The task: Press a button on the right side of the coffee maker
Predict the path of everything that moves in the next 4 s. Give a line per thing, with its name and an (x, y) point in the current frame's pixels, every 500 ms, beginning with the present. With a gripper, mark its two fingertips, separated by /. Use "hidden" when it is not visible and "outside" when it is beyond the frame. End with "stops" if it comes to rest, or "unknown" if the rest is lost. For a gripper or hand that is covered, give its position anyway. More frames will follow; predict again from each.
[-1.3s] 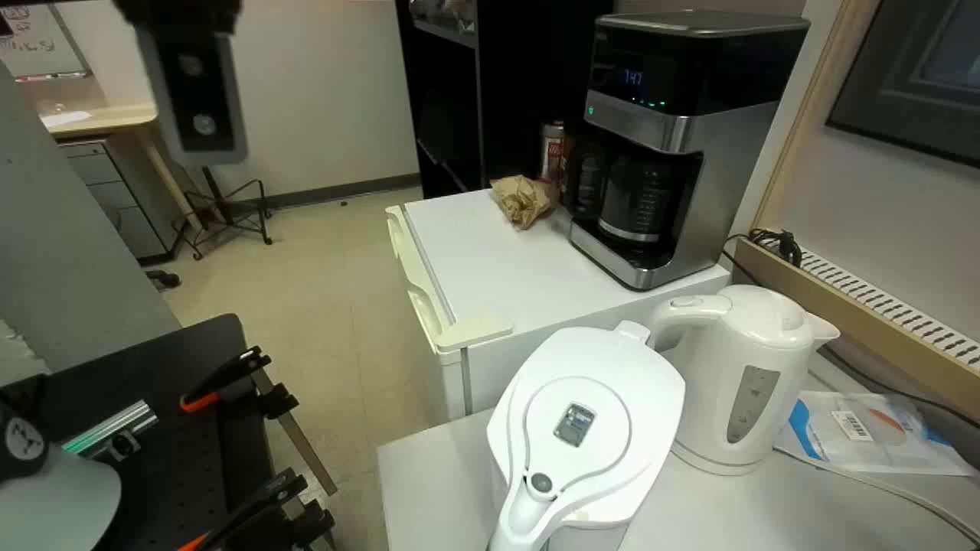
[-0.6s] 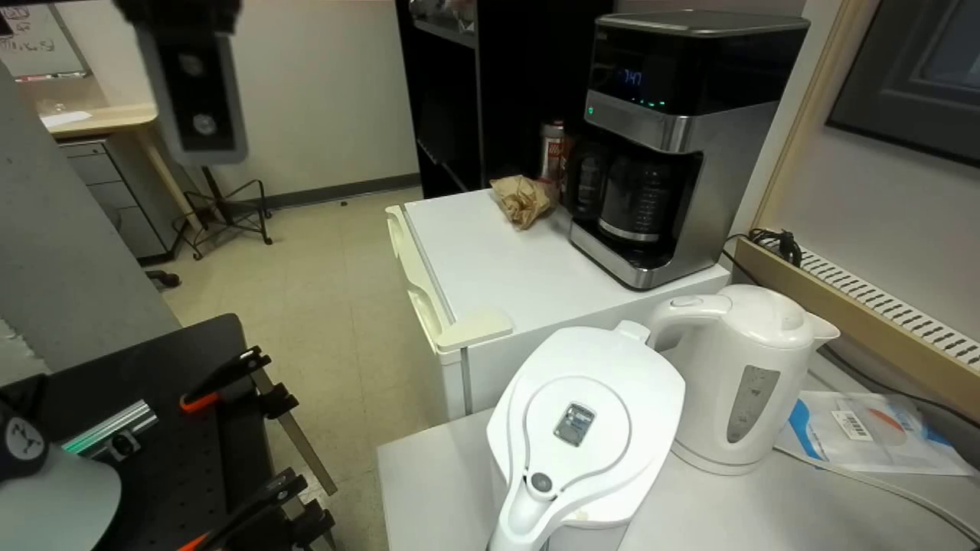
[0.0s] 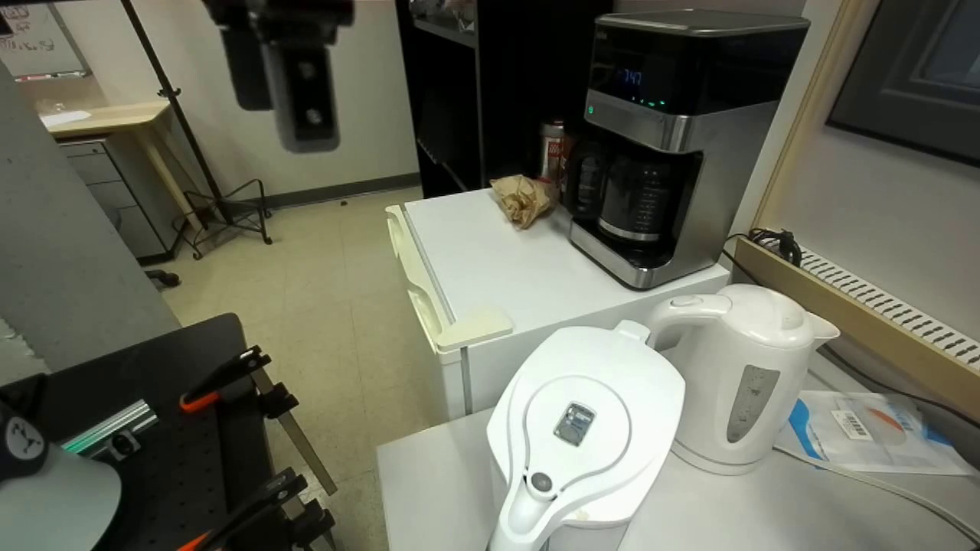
gripper: (306, 151)/(265, 114) (469, 121)/(404, 131) (532, 147)/(508, 157) (571, 140)/(570, 140) (610, 120)/(609, 121) (636, 114)/(635, 114) (650, 117)/(649, 118) (645, 125)/(645, 125) (622, 132)/(622, 132)

